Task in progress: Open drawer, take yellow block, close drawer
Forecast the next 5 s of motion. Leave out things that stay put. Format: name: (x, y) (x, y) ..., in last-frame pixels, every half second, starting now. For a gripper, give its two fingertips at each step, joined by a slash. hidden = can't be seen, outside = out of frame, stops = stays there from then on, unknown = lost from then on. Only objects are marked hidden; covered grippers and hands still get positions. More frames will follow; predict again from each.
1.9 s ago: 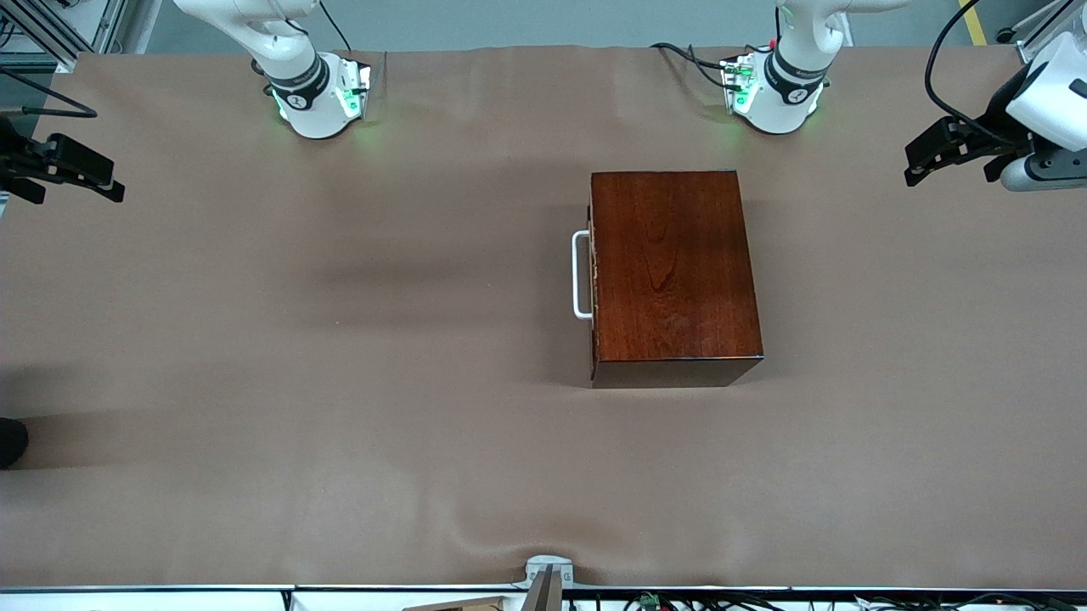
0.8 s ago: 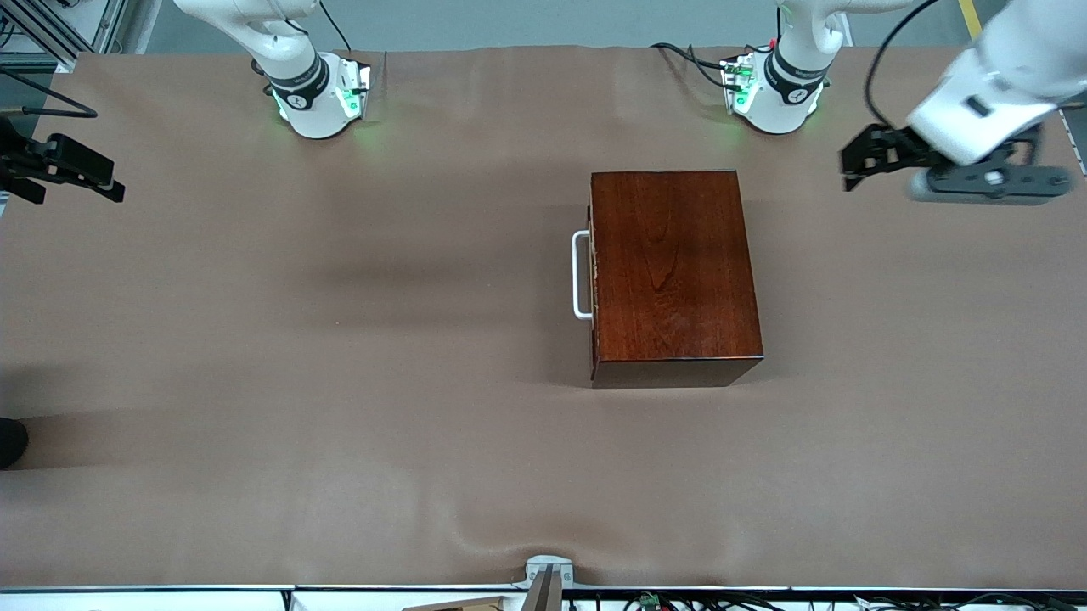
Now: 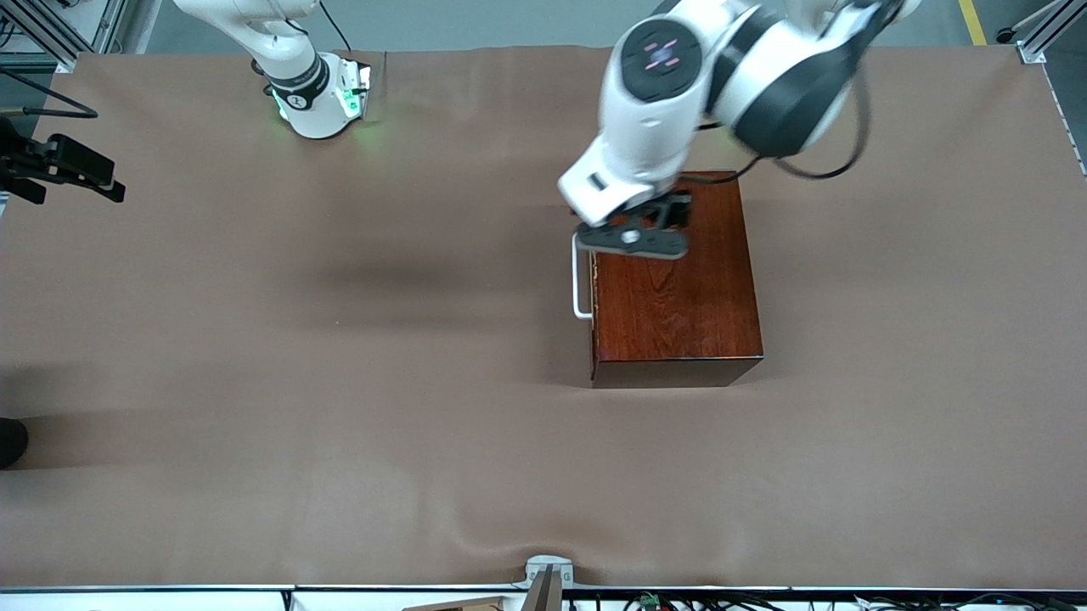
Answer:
wooden drawer with white handle: (662, 277) (662, 277) (662, 277) (662, 277) (662, 277) (662, 277) (657, 277) (642, 278) (636, 278) stops
robot's left gripper: (596, 222)/(657, 229) (540, 240)/(594, 244) (525, 251)/(575, 253) (529, 259)/(577, 257) (533, 264)/(579, 261) (531, 267)/(576, 263) (523, 274)/(569, 268) (507, 273)/(553, 268) (501, 274)/(548, 269) stops

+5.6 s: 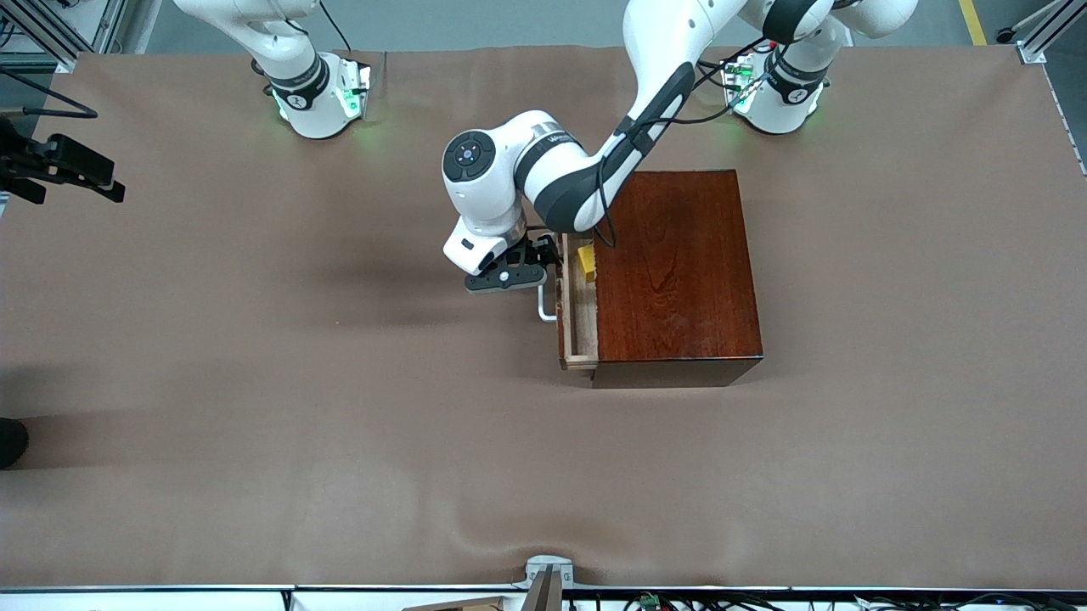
wooden drawer with white handle: (630, 278) (625, 278) (623, 278) (619, 278) (618, 278) (613, 278) (599, 280) (593, 280) stops
yellow block: (593, 261) (589, 261) (588, 261) (583, 261) (583, 261) (577, 261) (563, 263) (557, 263) stops
robot's left gripper: (495, 277)/(541, 271) (493, 277)/(539, 271) (489, 278)/(535, 271) (483, 277)/(530, 271) (482, 278)/(529, 271) (476, 277)/(523, 271) (462, 276)/(510, 272) (453, 278)/(501, 275) (450, 272)/(499, 269) (464, 250)/(520, 243) (588, 220)/(653, 201)
robot's right gripper: (46, 197)/(120, 195) (46, 197)/(120, 195) (46, 197)/(120, 195) (46, 197)/(120, 195) (46, 197)/(120, 195) (46, 197)/(120, 195) (46, 197)/(120, 195) (46, 197)/(120, 195) (46, 197)/(120, 195) (45, 197)/(118, 195) (55, 221)/(125, 220)

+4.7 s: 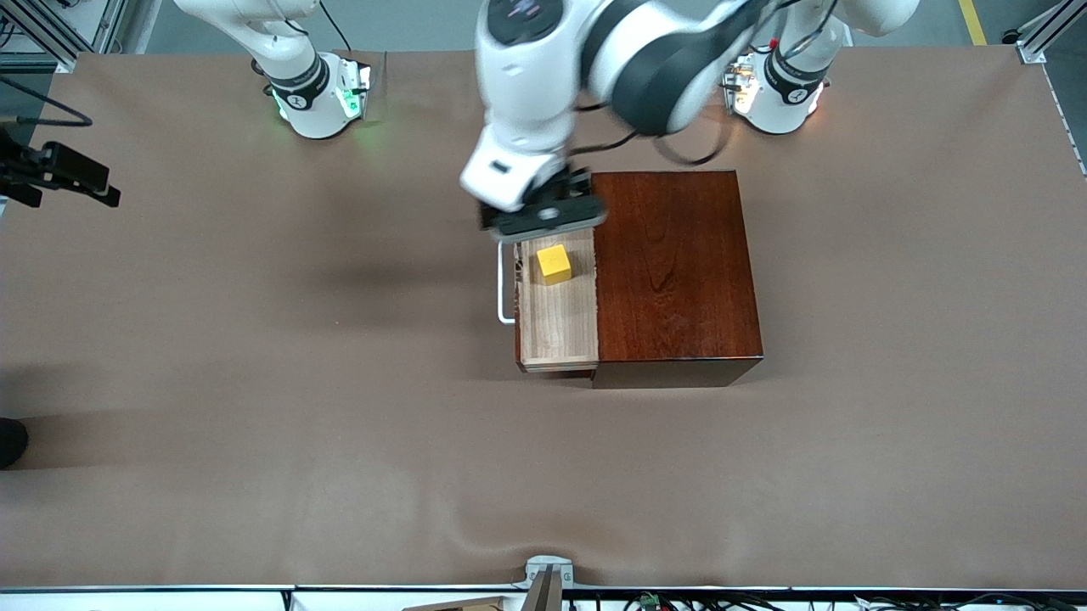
robot's left gripper: (512, 236)/(572, 223) (639, 212)/(707, 193) (772, 185)/(847, 173) (864, 181)/(938, 173) (898, 180)/(970, 171) (920, 165)/(994, 159) (914, 164)/(989, 160) (903, 167)/(978, 164) (890, 169)/(964, 167) stops
robot's right gripper: (43, 201)/(115, 201) (75, 229)/(144, 229) (153, 219)/(212, 237) (242, 215)/(295, 245) (336, 217)/(382, 256) (429, 223)/(464, 267) (495, 232)/(521, 277) (531, 232)/(552, 277) (542, 233)/(561, 277) (544, 237)/(561, 280) (554, 246)/(564, 271)

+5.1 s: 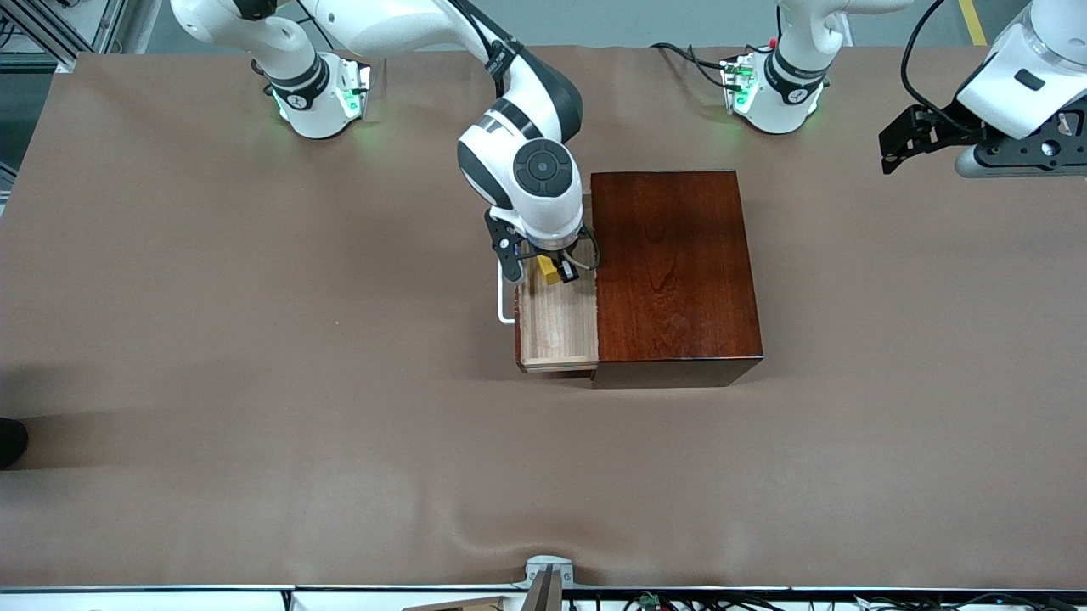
yellow block: (554, 263) (548, 265) (530, 271) (491, 284) (436, 297) (378, 311) (327, 319) (287, 326) (266, 334) (253, 338) (251, 337)
robot's left gripper: (887, 169)/(961, 167) (876, 167)/(951, 167) (853, 163)/(927, 165) (797, 170)/(871, 170) (682, 188)/(750, 182) (523, 228)/(578, 208) (452, 263)/(495, 236) (447, 288)/(484, 259) (453, 299)/(482, 267) (461, 305)/(487, 271) (476, 307)/(499, 271)
robot's right gripper: (554, 246)/(564, 271) (556, 249)/(566, 274) (537, 249)/(546, 277) (498, 261)/(508, 291) (430, 274)/(447, 302) (364, 296)/(388, 319) (310, 306)/(337, 324) (265, 311)/(293, 323) (242, 324)/(269, 331) (240, 327)/(265, 331) (231, 328)/(257, 331)

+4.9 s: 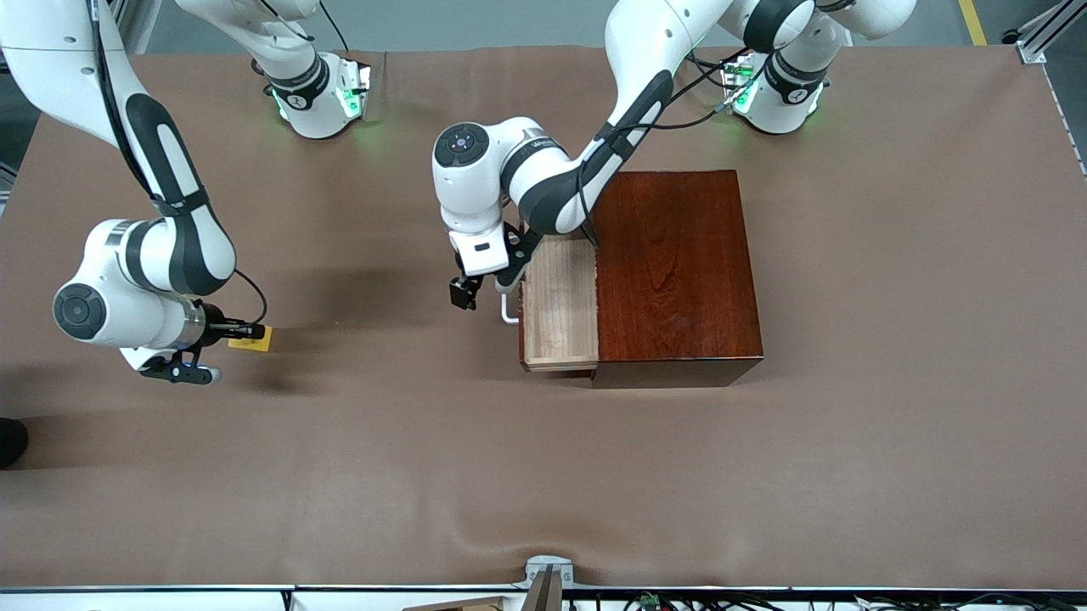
wooden drawer with white handle: (593, 280) (612, 278) (647, 278) (659, 277) stops
robot's left gripper: (472, 307)/(496, 271) (492, 310)/(513, 272) (530, 315)/(546, 273) (541, 317)/(557, 273) (550, 318)/(565, 274) (552, 318)/(566, 273) (544, 313)/(564, 267) (588, 289)/(621, 241) (702, 282)/(753, 240) (814, 262)/(880, 234) (898, 223)/(968, 206)
robot's right gripper: (233, 328)/(258, 331) (231, 326)/(256, 329) (233, 327)/(259, 330) (220, 325)/(262, 330) (190, 325)/(238, 330) (159, 321)/(217, 321) (116, 277)/(183, 276) (60, 215)/(135, 214) (55, 188)/(131, 187) (70, 172)/(144, 170) (69, 173)/(143, 172)

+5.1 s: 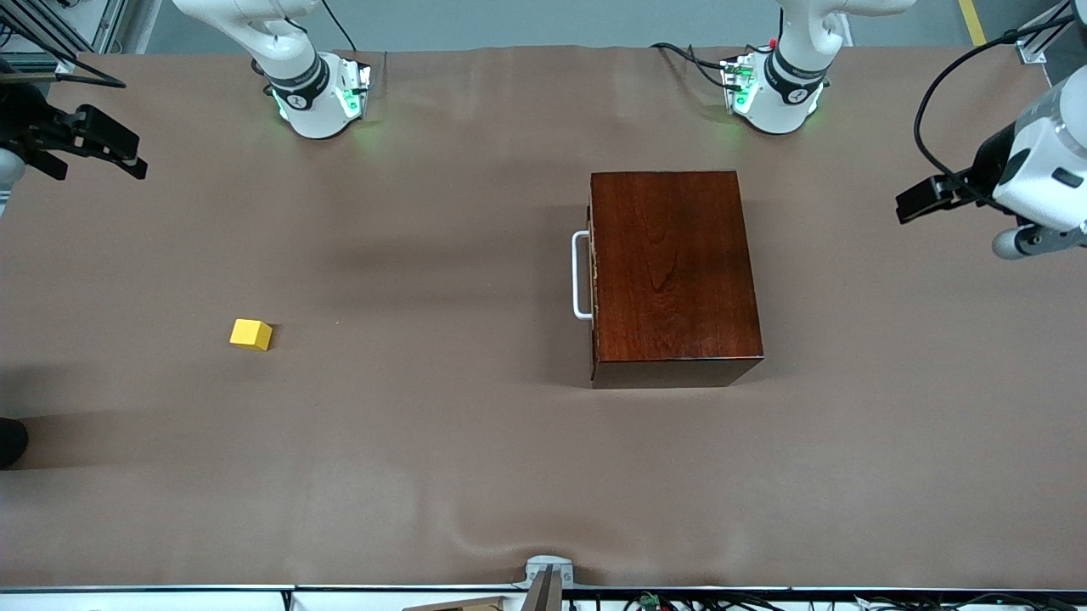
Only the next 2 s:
robot's left gripper: (902, 218)/(972, 201) (910, 198)/(980, 186) (931, 181)/(1005, 174) stops

